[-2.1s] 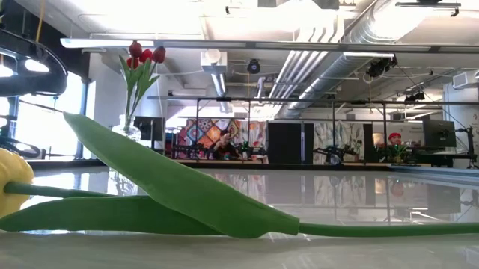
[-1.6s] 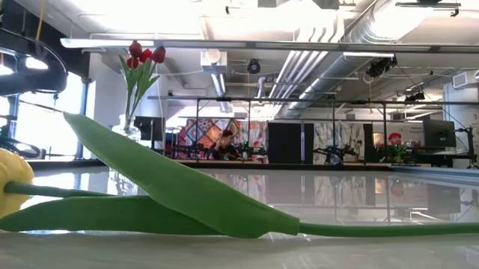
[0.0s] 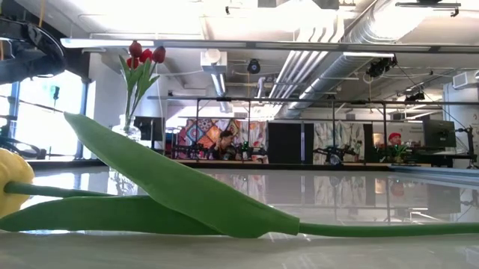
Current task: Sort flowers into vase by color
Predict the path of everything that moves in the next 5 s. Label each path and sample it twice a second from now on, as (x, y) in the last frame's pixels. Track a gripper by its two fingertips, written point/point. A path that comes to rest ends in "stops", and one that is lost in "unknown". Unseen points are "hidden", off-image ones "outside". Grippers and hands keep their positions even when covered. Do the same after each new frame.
robot's left gripper: outside outside outside outside outside (78, 15)/outside (135, 41)/(121, 18) (198, 35)/(192, 8) (211, 12)/outside (201, 13)/(201, 12) (195, 31)/(195, 31)

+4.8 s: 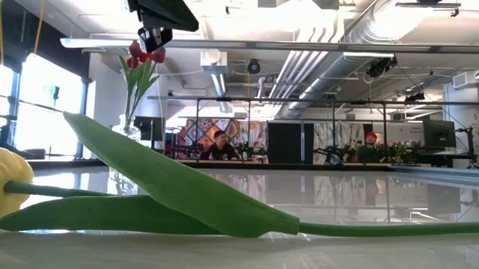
robot's left gripper: (193, 27)/(193, 27) (193, 34)/(193, 34) (146, 48)/(146, 48) (122, 62)/(122, 62) (122, 62)/(122, 62) (115, 58)/(115, 58) (116, 59)/(116, 59) (107, 64)/(107, 64) (139, 15)/(138, 9) outside outside
robot's right gripper: outside outside/(290, 2) (228, 44)/(239, 68) (251, 94)/(262, 115) (334, 95)/(323, 113) (342, 209)/(310, 211) (334, 261)/(332, 260) (229, 140)/(229, 140) (241, 23)/(241, 23) outside outside

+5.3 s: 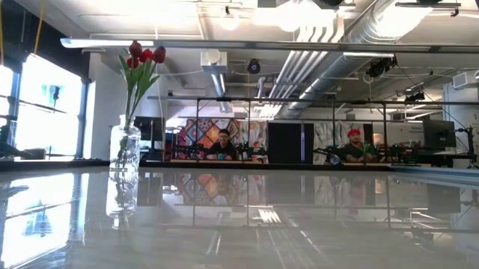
yellow tulip with green leaves: hidden hidden hidden hidden hidden (129, 3) (131, 3) (131, 3) (130, 3) (125, 3) (116, 3)

